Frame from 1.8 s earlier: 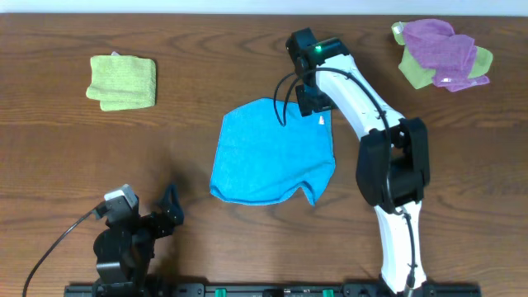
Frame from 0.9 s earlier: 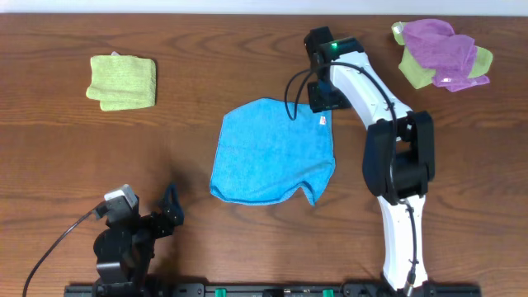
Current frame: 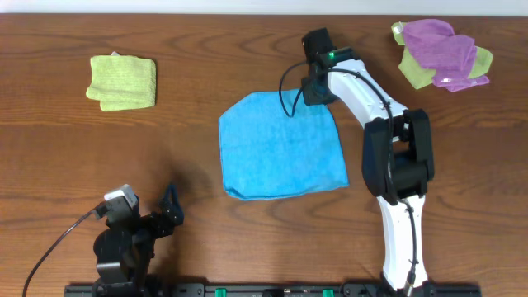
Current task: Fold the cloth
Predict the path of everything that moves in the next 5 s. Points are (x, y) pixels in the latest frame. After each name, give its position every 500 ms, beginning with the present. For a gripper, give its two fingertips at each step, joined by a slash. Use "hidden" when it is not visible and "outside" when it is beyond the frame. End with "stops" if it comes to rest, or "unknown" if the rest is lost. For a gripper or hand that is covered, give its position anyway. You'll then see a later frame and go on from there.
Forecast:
robot's left gripper: (140, 194)/(173, 186) (146, 204)/(178, 195) (141, 187)/(175, 174) (186, 155)/(208, 141) (193, 173)/(211, 150) (211, 201)/(223, 172) (225, 198)/(237, 169) (232, 196)/(243, 166) (242, 194)/(251, 170) (242, 185)/(242, 184) (243, 185)/(243, 184)
robot's right gripper: (322, 95)/(322, 95) (308, 95)/(331, 93) (306, 95)/(341, 96) (335, 114)/(371, 119) (332, 159)/(359, 170) (327, 173)/(350, 190) (328, 169)/(351, 188) (330, 166)/(351, 185) (324, 165)/(346, 182) (334, 179)/(336, 180) (334, 182)/(334, 182)

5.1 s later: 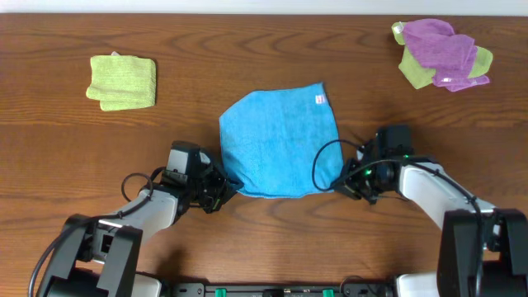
blue cloth: (281, 143) (288, 154) (292, 156) (291, 143) (289, 138) (289, 134) (289, 131) (288, 130) stops
robot's left gripper: (243, 185)/(243, 185) (249, 195)/(249, 195) (251, 191)/(251, 190) (245, 154)/(246, 153) (243, 130)/(243, 130) (246, 111)/(246, 110) (241, 110)/(241, 109) (242, 114)/(242, 113) (239, 116)/(249, 105) (220, 106)/(236, 86) (230, 118)/(238, 111)
robot's right gripper: (332, 187)/(332, 187) (339, 203)/(339, 203) (342, 185)/(342, 185) (336, 157)/(336, 157) (334, 138)/(334, 138) (332, 112)/(332, 112) (336, 110)/(336, 110) (337, 112)/(337, 112) (332, 108)/(346, 113) (334, 102)/(347, 107) (336, 136)/(351, 144)

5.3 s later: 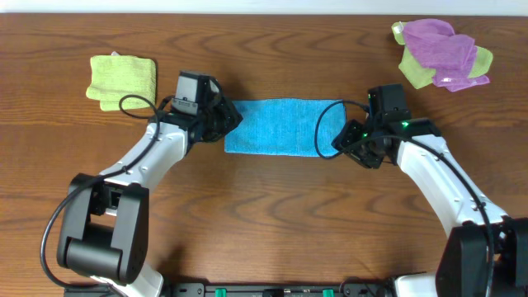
blue cloth: (285, 127) (285, 127) (285, 127) (285, 127) (285, 127) (285, 127) (284, 127) (276, 126) (267, 125) (261, 125) (259, 125)
robot's left gripper: (242, 117)/(242, 117) (245, 122)/(245, 121) (245, 122)/(245, 122) (244, 122)/(245, 121) (243, 126)/(243, 126) (247, 129)/(247, 129) (247, 130)/(247, 130) (247, 130)/(247, 130) (247, 130)/(247, 130) (247, 127)/(248, 126) (234, 100)/(235, 100)
robot's right gripper: (333, 144)/(348, 154) (332, 140)/(348, 152) (331, 145)/(347, 157) (332, 139)/(349, 151) (332, 134)/(344, 143) (335, 137)/(340, 141) (332, 137)/(332, 137) (310, 125)/(310, 125) (284, 121)/(284, 121) (271, 121)/(271, 121) (268, 116)/(268, 116)

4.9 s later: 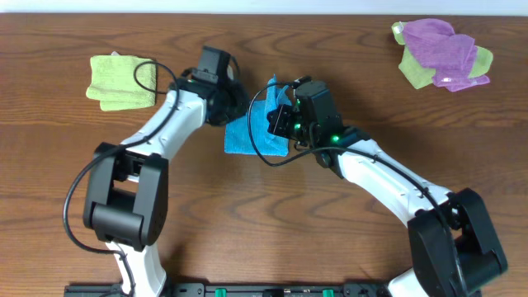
robot's left gripper: (245, 107)/(245, 107) (211, 93)/(211, 92) (195, 87)/(196, 87) (194, 87)/(195, 87) (189, 85)/(189, 85) (171, 95)/(195, 76) (172, 116)/(198, 93) (193, 137)/(219, 116) (212, 172)/(228, 147) (223, 169)/(238, 143) (227, 158)/(238, 131)
robot's right gripper: (268, 116)/(268, 116) (256, 115)/(256, 115) (249, 121)/(249, 121) (244, 129)/(244, 129) (233, 124)/(246, 126) (245, 108)/(279, 108) (325, 132)/(364, 126) (354, 184)/(396, 180) stops

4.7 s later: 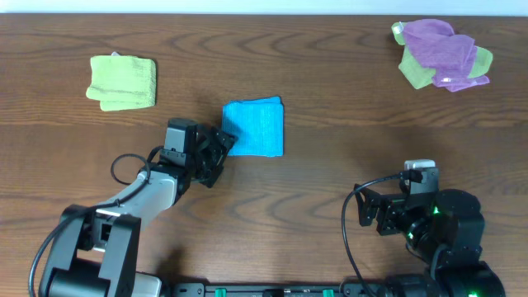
blue cloth: (252, 127) (254, 126) (261, 123) (266, 121) (269, 119) (271, 114) (256, 94) (213, 63) (171, 52) (150, 48) (144, 57)
robot's left gripper: (224, 164)/(238, 138) (229, 152)/(239, 126) (238, 143)/(246, 125) (244, 142)/(248, 134) (245, 139)/(246, 138) (248, 128)/(248, 128) (247, 89)/(247, 89) (203, 45)/(203, 45) (154, 34)/(155, 33) (134, 31)/(134, 31) (127, 45)/(127, 45)

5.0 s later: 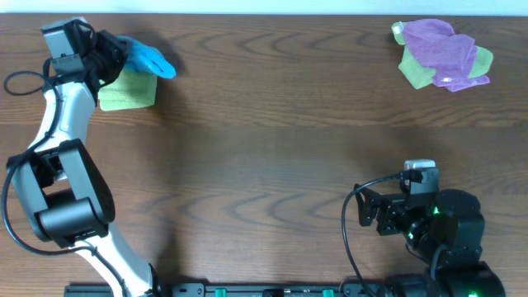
blue cloth: (144, 57) (134, 67) (135, 76) stops
robot's left gripper: (127, 45)/(127, 45) (109, 66)/(109, 66) (94, 93)/(102, 68) (78, 100)/(86, 68) (103, 45)/(122, 23) (139, 56)/(171, 52) (138, 96)/(180, 101) (124, 171)/(168, 171) (129, 200)/(170, 199) (138, 206)/(177, 209) (138, 206)/(177, 209)

